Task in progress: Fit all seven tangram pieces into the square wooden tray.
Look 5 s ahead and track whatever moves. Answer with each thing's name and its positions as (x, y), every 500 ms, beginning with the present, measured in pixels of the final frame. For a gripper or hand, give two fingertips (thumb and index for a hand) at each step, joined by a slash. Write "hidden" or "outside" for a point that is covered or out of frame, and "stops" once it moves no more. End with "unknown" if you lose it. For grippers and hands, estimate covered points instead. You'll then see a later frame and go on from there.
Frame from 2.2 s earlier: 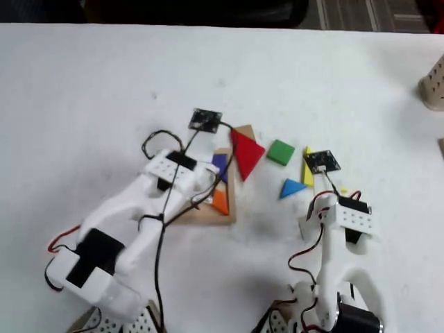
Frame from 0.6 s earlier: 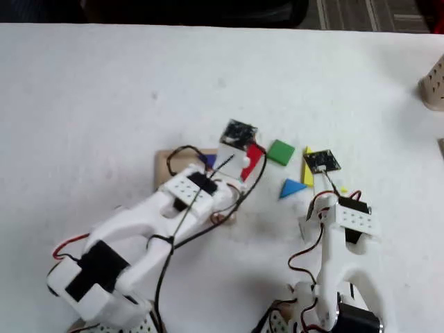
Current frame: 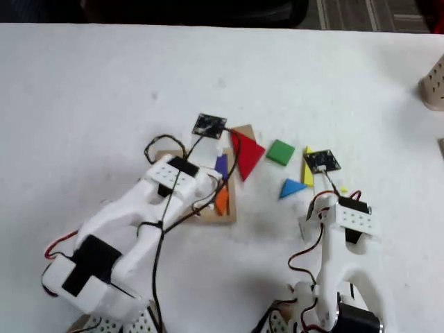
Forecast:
orange parallelogram: (218, 197) hidden hidden hidden (173, 168) (177, 163) (179, 162) (179, 162) (183, 166) (186, 174) (187, 182)
left gripper: (203, 201)/(213, 207) (213, 207)/(226, 214) (213, 208)/(226, 217) (191, 215)/(203, 221) (172, 205)/(184, 208) (167, 193)/(179, 195) (168, 181)/(179, 182) (171, 167)/(183, 169) (176, 168)/(188, 170) (182, 179)/(193, 182) (190, 194)/(201, 198)

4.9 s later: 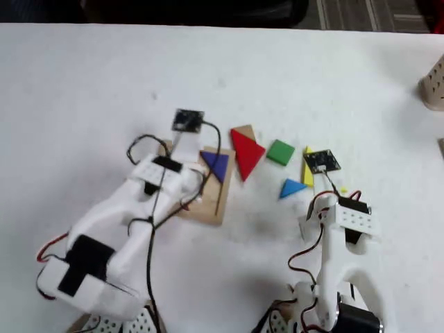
square wooden tray: (191, 181) (191, 181) (191, 181) (191, 181) (191, 181) (191, 181) (190, 176) (189, 172) stops
orange parallelogram: (186, 183) (190, 179) (195, 176) (199, 172) (194, 165) (189, 158) (186, 150) stops
purple triangle: (216, 163) (216, 163) (216, 163) (216, 163) (216, 163) (216, 163) (216, 157) (215, 153) stops
left gripper: (189, 196)/(201, 200) (190, 188)/(201, 191) (191, 180)/(202, 183) (191, 172)/(203, 175) (194, 176)/(205, 180) (197, 180)/(208, 185) (191, 173)/(202, 177) (154, 176)/(165, 178) (122, 172)/(134, 172) (115, 164)/(127, 163) (115, 163)/(127, 162)
right gripper: (305, 232)/(307, 218) (305, 232)/(307, 218) (305, 232)/(307, 218) (305, 232)/(307, 218) (305, 232)/(307, 218) (305, 232)/(307, 218) (305, 232)/(307, 218) (305, 232)/(307, 217) (272, 222)/(280, 208) (242, 211)/(252, 200) (226, 204)/(237, 195)

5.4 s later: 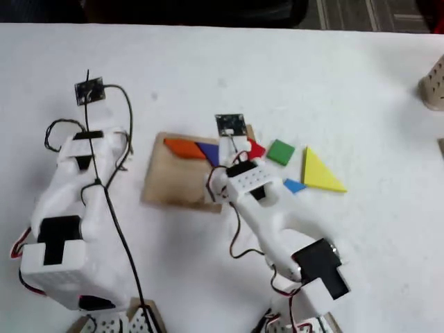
square wooden tray: (187, 173) (218, 192) (244, 203) stops
orange parallelogram: (185, 148) (210, 168) (237, 178) stops
purple triangle: (213, 153) (239, 167) (266, 179) stops
large red triangle: (247, 153) (264, 150) (278, 148) stops
green square: (280, 153) (290, 155) (305, 157) (305, 157) (305, 157) (304, 157) (303, 154) (302, 150) hidden hidden hidden
large yellow triangle: (319, 174) (323, 175) (328, 177) (328, 177) (328, 177) (328, 177) hidden hidden hidden hidden hidden
right gripper: (214, 199)/(225, 191) (249, 210)/(258, 202) (280, 219)/(290, 212) (300, 207)/(311, 199) (316, 191)/(326, 184) (325, 179)/(335, 172) (308, 183)/(321, 177) (292, 188)/(306, 182) (285, 185)/(301, 184) (285, 179)/(302, 185) (285, 181)/(302, 186)

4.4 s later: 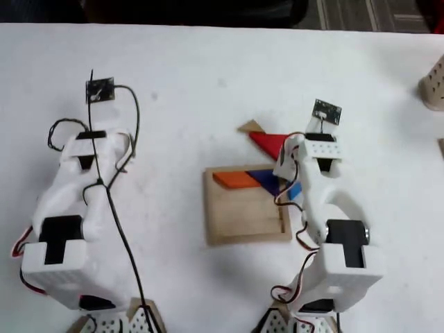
small blue triangle: (293, 190) (293, 190) (293, 193) (293, 196) (273, 202) hidden hidden hidden (240, 204) hidden hidden
left gripper: (117, 163)/(129, 162) (117, 163)/(129, 162) (117, 163)/(129, 162) (117, 163)/(129, 162) (117, 163)/(129, 162) (117, 163)/(129, 162) (125, 166)/(136, 166) (163, 182)/(174, 185) (201, 198)/(211, 204) (221, 203)/(230, 210) (229, 201)/(238, 208)
right gripper: (285, 179)/(302, 185) (285, 180)/(302, 186) (286, 185)/(301, 187) (287, 191)/(300, 189) (259, 206)/(269, 198) (240, 222)/(239, 209) (251, 217)/(249, 204) (284, 233)/(285, 220) (316, 248)/(321, 236) (330, 254)/(336, 243) (330, 254)/(336, 243)

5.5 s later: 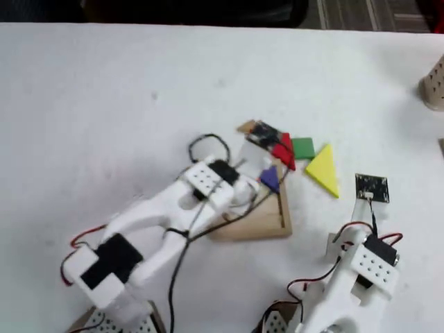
left gripper: (237, 198)/(246, 205) (167, 186)/(178, 190) (130, 183)/(142, 184) (121, 181)/(133, 181) stops
right gripper: (330, 254)/(336, 243) (325, 243)/(331, 230) (298, 195)/(303, 180) (262, 150)/(267, 134) (247, 141)/(253, 124) (250, 133)/(257, 118) (254, 126)/(264, 114) (252, 128)/(264, 118) stops
hand on the right: outside outside outside outside outside outside (310, 332)/(326, 325) outside (300, 331)/(316, 325) outside outside

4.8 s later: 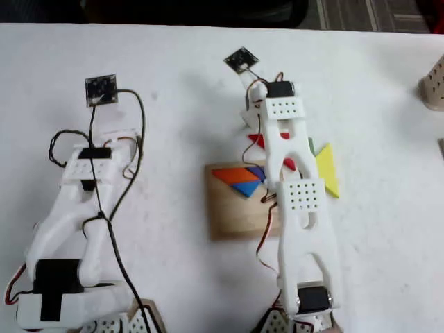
right gripper: (250, 126)/(261, 117) (250, 126)/(261, 117) (256, 127)/(265, 118) (242, 112)/(252, 104) (222, 94)/(236, 87) (223, 92)/(237, 88) (229, 109)/(242, 103) (227, 121)/(241, 114) (222, 116)/(238, 111) (220, 123)/(236, 119) (239, 117)/(253, 115)
hand on the right: outside (323, 332)/(334, 326) outside outside (253, 291)/(275, 282) (267, 322)/(286, 308) outside outside outside outside outside

